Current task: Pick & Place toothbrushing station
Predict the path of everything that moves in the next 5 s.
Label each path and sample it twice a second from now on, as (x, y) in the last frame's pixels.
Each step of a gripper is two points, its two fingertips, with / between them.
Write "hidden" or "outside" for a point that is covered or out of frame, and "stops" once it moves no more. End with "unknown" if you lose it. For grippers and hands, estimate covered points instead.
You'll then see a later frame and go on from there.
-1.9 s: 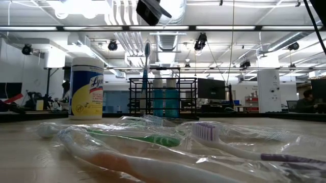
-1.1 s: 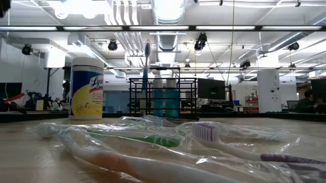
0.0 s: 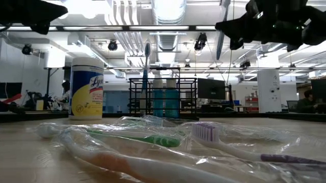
wrapped light blue toothbrush: (223, 25) (226, 20) (219, 19) (205, 26) (188, 44) (186, 61) (184, 73) (184, 76) (183, 79) stops
robot's left gripper: (66, 11)/(66, 11) (82, 32)/(82, 32) (82, 43)/(82, 43) stops
robot's right gripper: (215, 25)/(215, 26) (218, 20)/(218, 20) (226, 1)/(226, 1) (197, 20)/(197, 21) (178, 45)/(178, 45) (176, 66)/(176, 66) (174, 76)/(174, 76) (174, 76)/(174, 78) (180, 58)/(178, 64) (211, 25)/(209, 30) (251, 8)/(251, 8)

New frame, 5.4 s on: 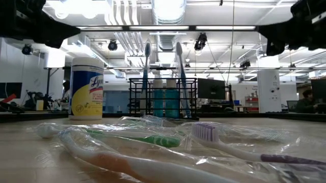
wrapped blue and white toothbrush: (203, 127) (203, 127) (203, 127) (203, 127) (203, 127) (203, 127) (203, 127) (207, 96) (207, 47) (198, 6) (183, 3)
robot's left gripper: (79, 36)/(79, 36) (78, 41)/(78, 41) (79, 40)/(78, 39) (78, 41)/(78, 41) (78, 44)/(78, 44) (78, 44)/(78, 44) (78, 44)/(77, 44) (78, 43)/(77, 43) (79, 32)/(78, 31) (105, 3)/outside outside
robot's right gripper: (258, 29)/(258, 29) (259, 37)/(259, 37) (250, 22)/(250, 22) (230, 61)/(230, 61) (215, 91)/(210, 93) (220, 129)/(215, 125) (223, 137)/(218, 134) (218, 114)/(218, 113) (214, 20)/(214, 20) (207, 5)/(207, 5) outside

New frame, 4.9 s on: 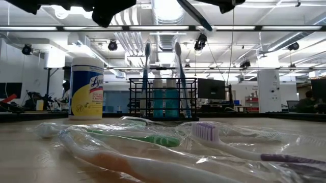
wrapped toothbrush with blue head: (145, 77) (145, 77) (145, 77) (142, 78) (139, 79) (137, 79) (136, 79) (138, 80) (141, 80) (139, 80) (137, 80)
wrapped blue and white toothbrush: (183, 3) (183, 2) (179, 2) (160, 6) (142, 10) (132, 20) (137, 43) (142, 66) (144, 80) stops
robot's left gripper: outside outside outside outside outside (138, 14)/(138, 14) (146, 36)/(146, 36) (152, 57)/(152, 57) (154, 70)/(154, 70) (148, 41)/(151, 37) (141, 24)/(142, 19)

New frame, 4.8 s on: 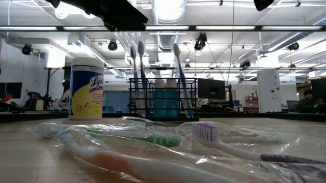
robot's left gripper: (143, 26)/(145, 20) (142, 22)/(142, 22) (145, 36)/(145, 35) outside (86, 10)/(86, 10) (82, 29)/(82, 29) (82, 34)/(82, 34) (80, 48)/(80, 48) (80, 53)/(79, 53) (79, 58)/(79, 58) (80, 57)/(79, 57)
robot's right gripper: outside outside outside outside outside (251, 12)/(250, 14) (248, 28)/(248, 28) (251, 35)/(251, 36) (251, 30)/(251, 30) (247, 13)/(247, 13) (235, 27)/(233, 29)

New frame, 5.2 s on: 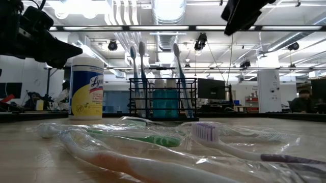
wrapped green and white toothbrush: (203, 131) (203, 131) (207, 131) (224, 119) (224, 46) (210, 6) (181, 7) (165, 8) stops
robot's left gripper: (80, 56)/(79, 56) (80, 55)/(79, 55) (79, 55)/(79, 54) (79, 55)/(79, 54) (81, 46)/(80, 45) (87, 39)/(86, 39) (120, 25)/(119, 21) outside outside outside outside
robot's right gripper: (232, 26)/(228, 33) (244, 103)/(228, 103) (256, 152)/(238, 143) (253, 148)/(251, 147) (230, 49)/(230, 49) (207, 4)/(207, 5) (178, 13)/(178, 13) (170, 26)/(170, 26) (168, 21)/(169, 21) (169, 20)/(169, 20) (168, 19)/(170, 19)

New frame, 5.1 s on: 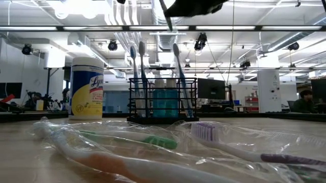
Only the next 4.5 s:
wrapped green and white toothbrush: (164, 6) (170, 14) (176, 22) (179, 28) (181, 34) (183, 42) (185, 53) (187, 62) (189, 70) (186, 71)
robot's left gripper: outside outside outside (186, 32)/(186, 32) (182, 15)/(182, 15) (185, 30)/(185, 30) (185, 34)/(185, 33) (189, 53)/(190, 53) (192, 50)/(193, 50) (191, 46)/(194, 46)
robot's right gripper: (167, 15)/(169, 15) outside outside outside stops

